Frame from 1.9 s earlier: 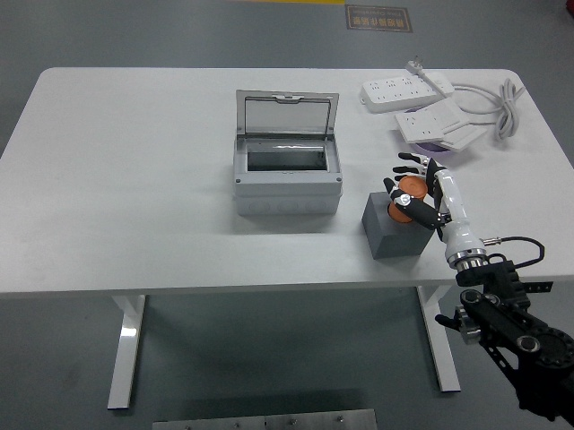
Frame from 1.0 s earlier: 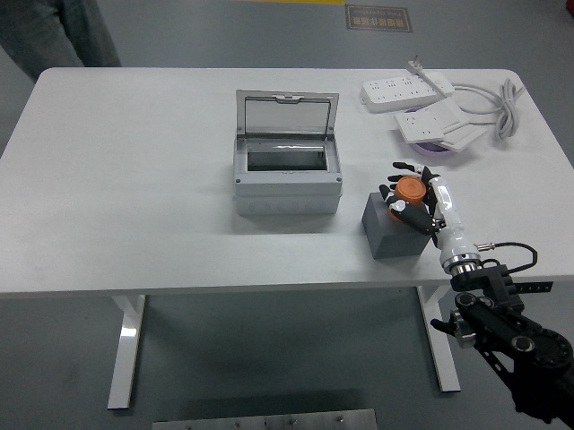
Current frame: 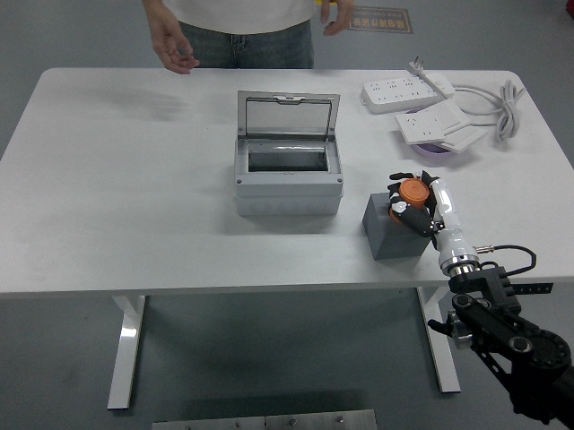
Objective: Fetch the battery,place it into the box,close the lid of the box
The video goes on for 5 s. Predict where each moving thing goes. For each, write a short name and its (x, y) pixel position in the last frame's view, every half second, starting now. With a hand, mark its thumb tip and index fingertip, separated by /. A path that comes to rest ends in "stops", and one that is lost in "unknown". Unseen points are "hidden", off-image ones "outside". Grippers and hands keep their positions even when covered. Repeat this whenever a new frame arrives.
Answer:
orange cylindrical battery: (408, 202) (407, 202) (408, 204) (412, 200) (416, 173) (400, 145) (363, 139) (332, 138) (310, 135) (299, 133) (294, 133)
white and black robot hand: (393, 190)/(389, 177) (392, 189)/(388, 178) (392, 187)/(388, 178) (392, 179)/(388, 170) (392, 153)/(387, 144) (370, 134)/(365, 128) (334, 137)/(329, 132) (306, 140)/(302, 134) (286, 138)/(281, 132) (275, 135)/(271, 129) (270, 133)/(265, 127)
human hand on the left: (191, 54)/(198, 64) (226, 100)/(226, 108) (240, 122)/(238, 128) stops
human hand on the right: (324, 21)/(326, 33) (319, 89)/(333, 101) (318, 123)/(335, 129) (319, 128)/(335, 128) stops

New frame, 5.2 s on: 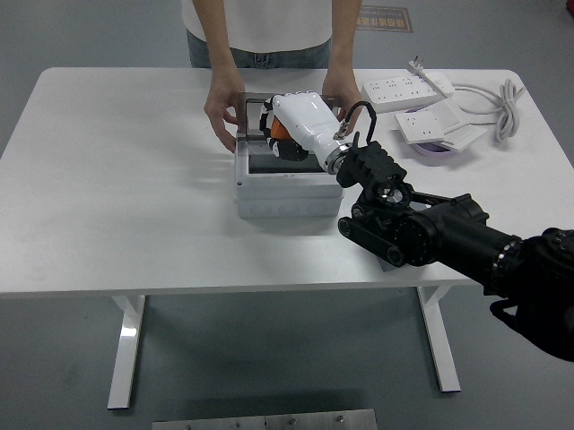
orange cylindrical battery: (291, 133) (300, 144) (308, 158) (307, 160) (305, 159) (302, 159) (308, 169) (312, 172) (312, 172) (287, 175) (287, 176)
light gray plastic box: (289, 177) (290, 180) (290, 182) (291, 184) (293, 186) stops
white and black robot hand: (267, 133)/(262, 127) (278, 145)/(272, 138) (288, 161)/(282, 152) (286, 164)/(280, 155) (282, 162)/(277, 154) (278, 158)/(271, 150) (266, 159)/(266, 145) (257, 162)/(259, 142) (245, 148)/(260, 125) (267, 136)/(274, 127) (266, 120)/(274, 121)
human hand on the right: (320, 128)/(336, 129) (322, 130)/(338, 131) (323, 131)/(338, 132) (323, 132)/(339, 133) (324, 133)/(340, 135) (326, 135)/(342, 137) (326, 135)/(342, 137) (326, 135)/(342, 137) (345, 144)/(357, 167) (327, 119)/(346, 141) (319, 133)/(324, 148)

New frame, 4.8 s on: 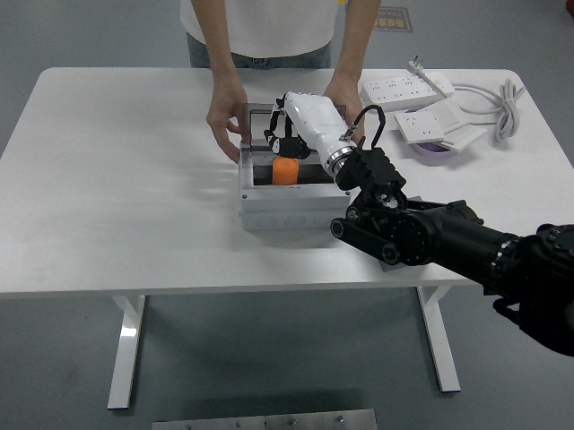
orange cylindrical battery: (285, 176) (289, 176) (312, 183) (312, 183) (311, 188) (311, 188) (311, 188) (311, 188) (311, 188) (311, 188) (308, 180)
transparent hinged box lid: (293, 126) (293, 126) (293, 126) (293, 126) (293, 131) (293, 131) (293, 134) (293, 143) (294, 149) (294, 168) (291, 165)
white and black robot hand: (266, 133)/(272, 130) (265, 100)/(277, 107) (273, 91)/(281, 99) (241, 101)/(271, 86) (254, 109)/(283, 97) (255, 118)/(286, 106) (261, 129)/(290, 114) (262, 136)/(292, 121) (257, 147)/(288, 133) (258, 156)/(290, 144) (264, 154)/(296, 144)
human hand on the left: (246, 132)/(242, 133) (246, 132)/(242, 133) (246, 132)/(242, 133) (246, 132)/(242, 133) (246, 138)/(242, 136) (246, 138)/(242, 136) (246, 139)/(242, 136) (246, 140)/(242, 136) (248, 141)/(242, 136) (248, 144)/(242, 136) (247, 138)/(241, 129)
human hand on the right: (324, 125)/(343, 137) (313, 146)/(296, 165) (325, 139)/(343, 147) (325, 141)/(343, 147) (326, 147)/(343, 152) (326, 147)/(344, 152) (327, 147)/(344, 152) (328, 146)/(345, 152) (329, 143)/(347, 150) (330, 140)/(349, 148) (329, 133)/(347, 141)

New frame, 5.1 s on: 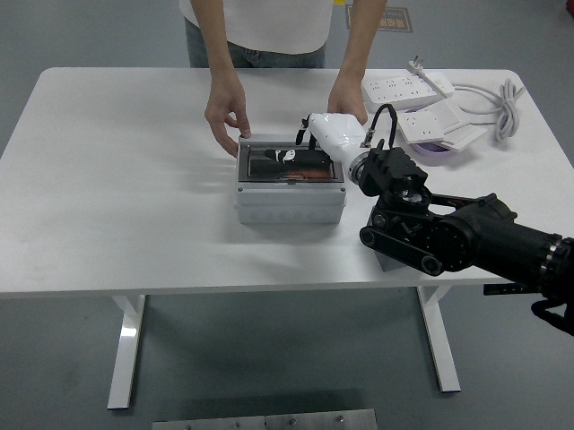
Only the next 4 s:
white and black robot hand: (265, 153)/(298, 143) (300, 126)/(329, 125) (369, 103)/(361, 91) (436, 77)/(437, 71) (476, 95)/(478, 85) (485, 108)/(489, 97) (462, 120)/(466, 109) (453, 124)/(457, 113) (453, 126)/(457, 116)
human hand on the left: (247, 136)/(240, 127) (152, 12)/(158, 30) (68, 55)/(61, 64) outside outside outside outside outside outside
human hand on the right: (328, 131)/(346, 139) (250, 41)/(255, 51) outside outside outside outside outside outside outside

